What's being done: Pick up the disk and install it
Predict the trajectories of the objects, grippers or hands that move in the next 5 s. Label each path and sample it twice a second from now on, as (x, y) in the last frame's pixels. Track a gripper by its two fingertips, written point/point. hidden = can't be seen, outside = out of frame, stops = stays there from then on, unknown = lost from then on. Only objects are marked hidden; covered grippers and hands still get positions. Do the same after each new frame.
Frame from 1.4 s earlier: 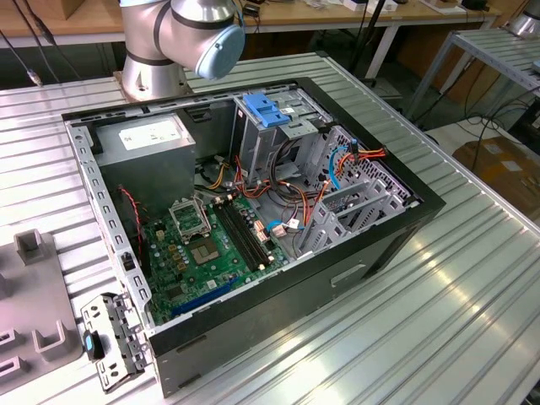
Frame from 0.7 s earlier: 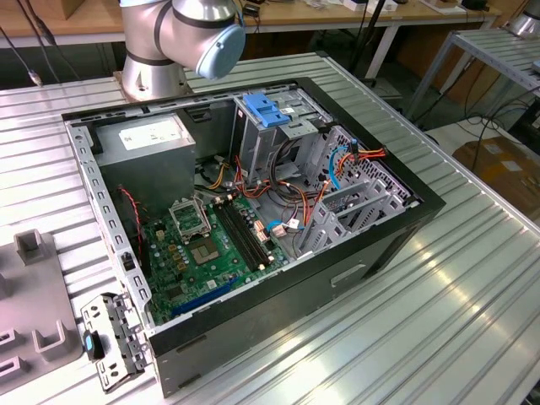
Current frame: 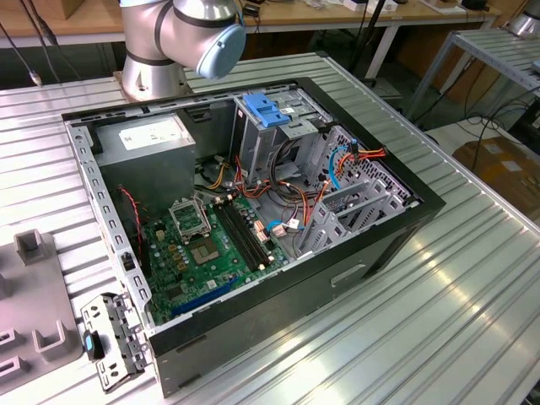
hard disk in blue caddy: hidden hidden (2, 122) (4, 111) (5, 100) (9, 90) (12, 84) (16, 81) (21, 79) (26, 77) (32, 76)

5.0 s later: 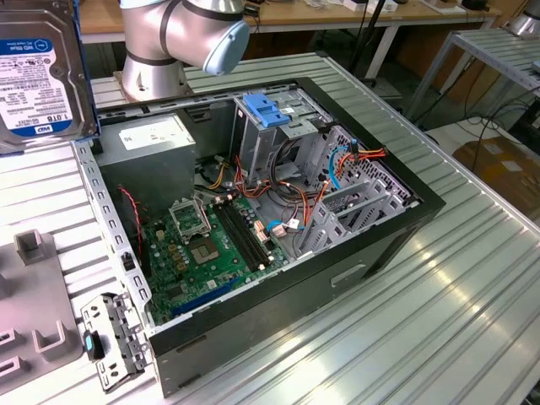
hard disk in blue caddy: (32, 76) (42, 75) (51, 75) (61, 74) (71, 74) (79, 74) (88, 74) (96, 74) (103, 74) (111, 74) (122, 74)
gripper: outside outside outside (7, 37)/(11, 51) (22, 37)/(26, 51) (31, 38)/(36, 52) (41, 38)/(46, 51) (51, 38)/(57, 51) (60, 38)/(67, 52) (70, 39)/(76, 52) (80, 39)/(87, 53)

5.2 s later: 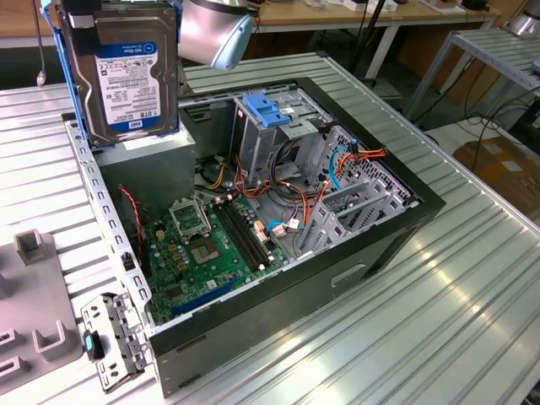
hard disk in blue caddy: (125, 74) (136, 74) (146, 74) (156, 75) (166, 75) (178, 76) (191, 76) (201, 77) (209, 77) (216, 78) (222, 78)
gripper: (83, 40)/(91, 53) (97, 41)/(104, 54) (110, 42)/(118, 55) (120, 43)/(129, 56) (131, 44)/(140, 57) (144, 45)/(153, 58) (157, 46)/(167, 59) (167, 47)/(177, 60) (177, 48)/(187, 61) (186, 49)/(196, 62) (193, 49)/(204, 62)

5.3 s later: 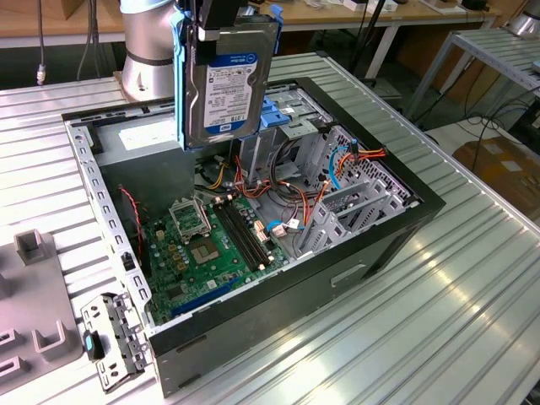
hard disk in blue caddy: (226, 78) (227, 80) (228, 82) (229, 84) (234, 90) (238, 95) (242, 101) (246, 106) (251, 111) (255, 116) (260, 118)
gripper: (194, 49)/(205, 62) (195, 49)/(205, 62) (195, 50)/(206, 63) (198, 55)/(209, 68) (203, 61)/(215, 74) (207, 65)/(219, 79) (211, 70)/(223, 84) (216, 77)/(229, 91) (220, 81)/(233, 95) (224, 86)/(237, 100) (229, 88)/(243, 102)

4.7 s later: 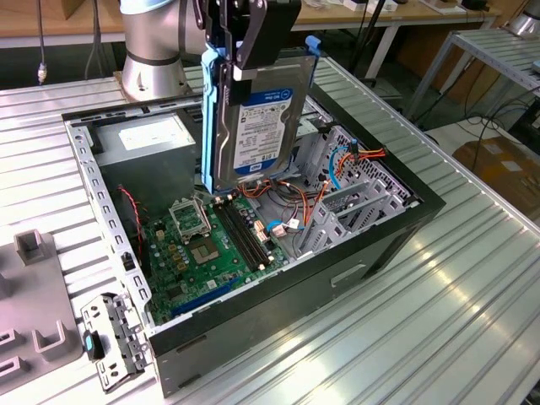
hard disk in blue caddy: (256, 118) (263, 118) (268, 118) (271, 118) (273, 118) (276, 118) (279, 118) (280, 118) stops
gripper: (226, 88)/(239, 102) (233, 88)/(246, 102) (238, 88)/(252, 102) (241, 88)/(255, 102) (244, 88)/(258, 102) (247, 87)/(261, 101) (249, 87)/(263, 101) (252, 88)/(266, 101) stops

